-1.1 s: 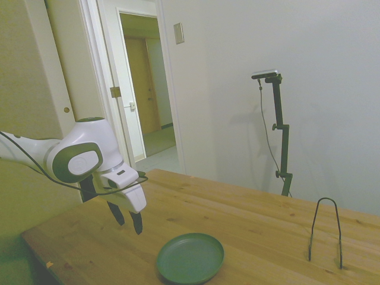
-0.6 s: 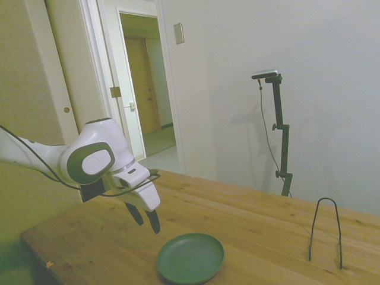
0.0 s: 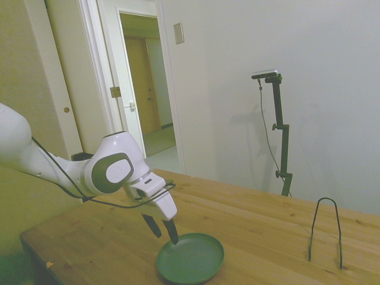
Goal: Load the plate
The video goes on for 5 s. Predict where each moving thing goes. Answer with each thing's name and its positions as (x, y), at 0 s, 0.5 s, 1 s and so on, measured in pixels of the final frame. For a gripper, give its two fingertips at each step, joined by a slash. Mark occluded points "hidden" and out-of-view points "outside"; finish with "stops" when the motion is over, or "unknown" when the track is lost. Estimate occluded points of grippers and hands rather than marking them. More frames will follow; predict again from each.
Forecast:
green plate: (191, 259) (191, 259) (189, 258) (186, 258) (183, 257) (178, 258) (175, 248) (171, 222) (168, 200) (193, 189) (224, 182)
gripper: (175, 239)/(160, 234) (170, 245)/(155, 239) (170, 251)/(156, 245) (169, 251)/(156, 245) (165, 249)/(159, 246) (162, 241)/(162, 241) (160, 225)/(160, 225) (157, 194)/(157, 194) (155, 173)/(155, 173) (178, 162)/(178, 162) (212, 154)/(212, 154)

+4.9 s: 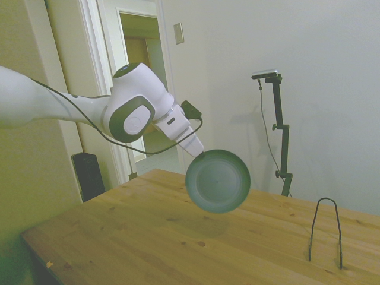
green plate: (218, 181) (246, 185) (249, 182) (281, 180) (308, 176) (323, 184) (327, 188) (348, 202) (340, 208) (336, 213) (336, 216)
gripper: (204, 155)/(204, 155) (228, 158)/(228, 158) (230, 156)/(230, 156) (259, 153)/(259, 153) (284, 148)/(284, 148) (298, 155)/(298, 155) (302, 159)/(302, 159) (320, 171)/(320, 171) (309, 178)/(309, 178) (305, 185)/(305, 185) (307, 186)/(307, 186)

